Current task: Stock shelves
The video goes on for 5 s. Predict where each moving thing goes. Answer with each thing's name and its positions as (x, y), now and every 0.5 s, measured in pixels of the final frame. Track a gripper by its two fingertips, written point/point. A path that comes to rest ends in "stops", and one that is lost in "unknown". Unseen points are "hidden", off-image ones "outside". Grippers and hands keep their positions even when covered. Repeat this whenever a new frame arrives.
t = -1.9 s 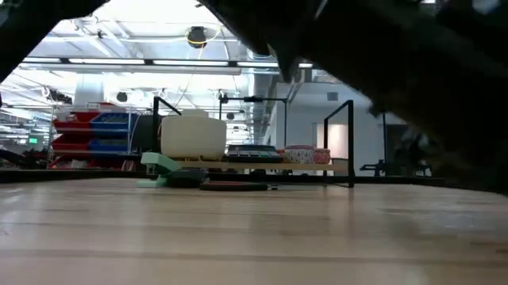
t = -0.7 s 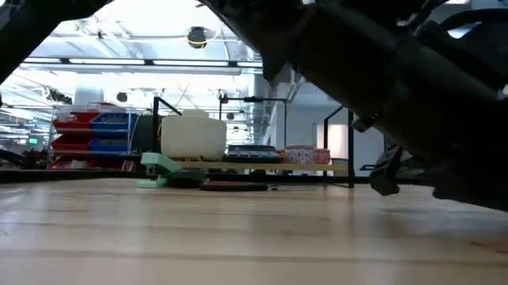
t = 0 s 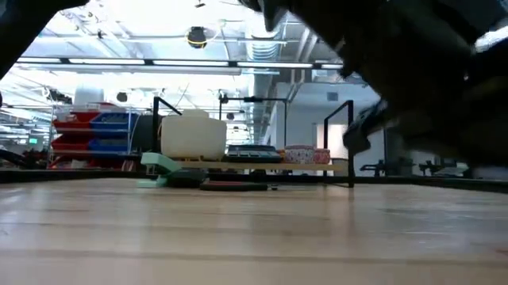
light gray pen: (494, 173) (448, 182) (415, 191) (403, 198) stops
left gripper: outside outside outside (492, 73)/(504, 51) (470, 97)/(490, 71) (493, 51)/(506, 9) (453, 56)/(455, 17) outside outside (335, 89)/(333, 74) (386, 144)/(395, 137)

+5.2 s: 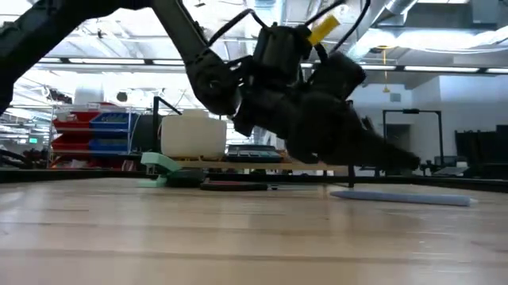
light gray pen: (403, 198) (403, 198) (405, 199) (379, 131) (364, 91) hidden hidden hidden hidden hidden hidden
left gripper: (406, 166)/(420, 162) (386, 195)/(396, 198) (394, 196)/(398, 199) (375, 133)/(381, 132) (364, 94)/(370, 93) outside outside outside outside outside outside

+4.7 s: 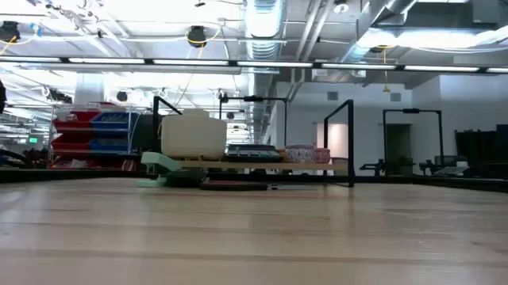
light gray pen: hidden hidden hidden hidden hidden (252, 38) (212, 81) (206, 95) (202, 103) (197, 123) (197, 123)
left gripper: outside outside outside outside outside (256, 35)/(260, 36) (217, 78)/(219, 80) (209, 96)/(211, 98) (204, 103)/(206, 105) (203, 98)/(210, 96) (214, 44)/(220, 37)

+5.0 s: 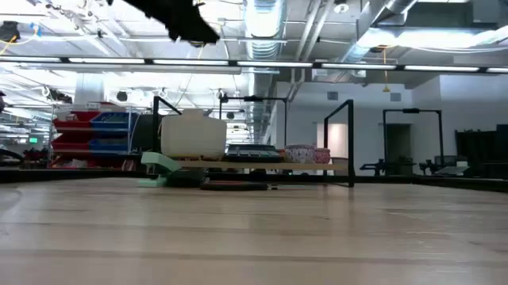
red and black scissors: (252, 187) (252, 187) (252, 187) (252, 187) (255, 187) (259, 186) (258, 186) (256, 186) (256, 187) (268, 187) (269, 188)
left gripper: (214, 44)/(220, 37) outside (163, 14)/(169, 14) (153, 13)/(159, 13) (148, 17)/(153, 17) stops
right gripper: outside outside (239, 67)/(240, 81) (219, 156)/(222, 158) (221, 182)/(226, 180) (231, 177)/(236, 176) (231, 157)/(236, 158) (230, 137)/(236, 140) (232, 184)/(248, 182) (236, 185)/(245, 184) (233, 185)/(241, 184)

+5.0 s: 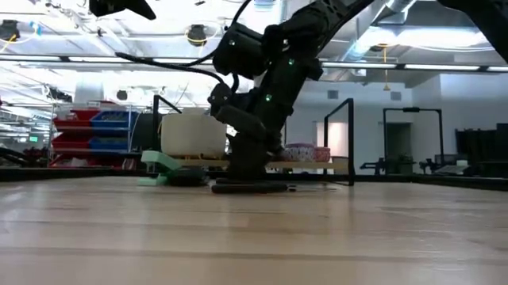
red and black scissors: (269, 188) (266, 124) (282, 30) (286, 6) (286, 3) (286, 3) (282, 5) (284, 2) (271, 2) (224, 13) (183, 61)
left gripper: (150, 18)/(156, 17) (152, 14)/(158, 12) outside outside outside outside outside outside outside outside (187, 39)/(192, 37)
right gripper: (233, 185)/(241, 184) (231, 120)/(238, 117) outside outside outside outside outside outside outside outside outside

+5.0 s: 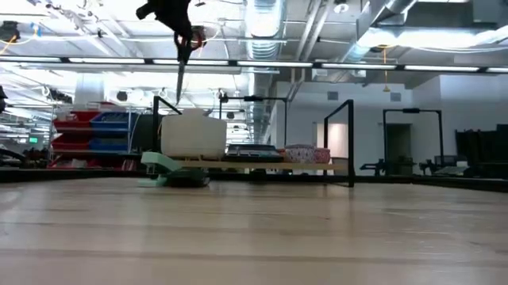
red and black scissors: (183, 61) (198, 64) (195, 85) (193, 91) (192, 98) (194, 104) (195, 104) (199, 106) stops
left gripper: (187, 39)/(192, 37) (200, 45)/(205, 43) (198, 65)/(202, 63) (196, 71)/(201, 69) (195, 78)/(200, 75) (195, 76)/(204, 73) (198, 60)/(209, 57) (203, 44)/(212, 40) outside outside outside

